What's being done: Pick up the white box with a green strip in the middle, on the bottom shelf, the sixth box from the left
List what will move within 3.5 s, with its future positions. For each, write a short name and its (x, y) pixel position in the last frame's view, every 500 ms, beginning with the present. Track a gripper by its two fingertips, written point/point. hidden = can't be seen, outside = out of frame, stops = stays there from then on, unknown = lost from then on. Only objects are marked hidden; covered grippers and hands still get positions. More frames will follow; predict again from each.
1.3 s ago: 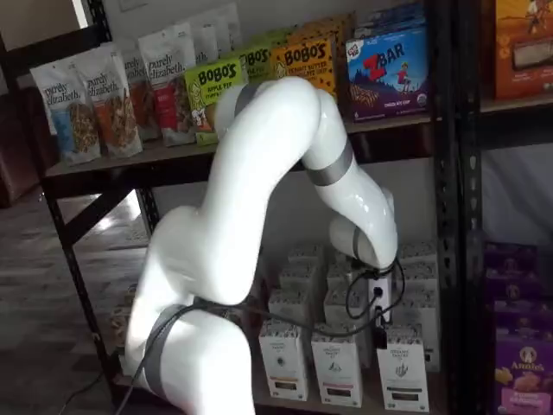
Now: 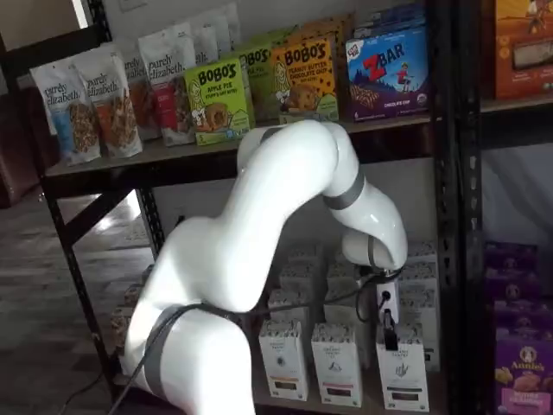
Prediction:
white box with green strip: (402, 368) (402, 368) (402, 368) (402, 368) (402, 368) (400, 368) (391, 369) (383, 368)
gripper: (392, 346)/(393, 318) (396, 352)/(397, 326) (396, 355)/(397, 330) (396, 353)/(397, 332) (395, 353)/(396, 335) (394, 352)/(395, 335) (384, 356)/(385, 338) (367, 350)/(369, 330)

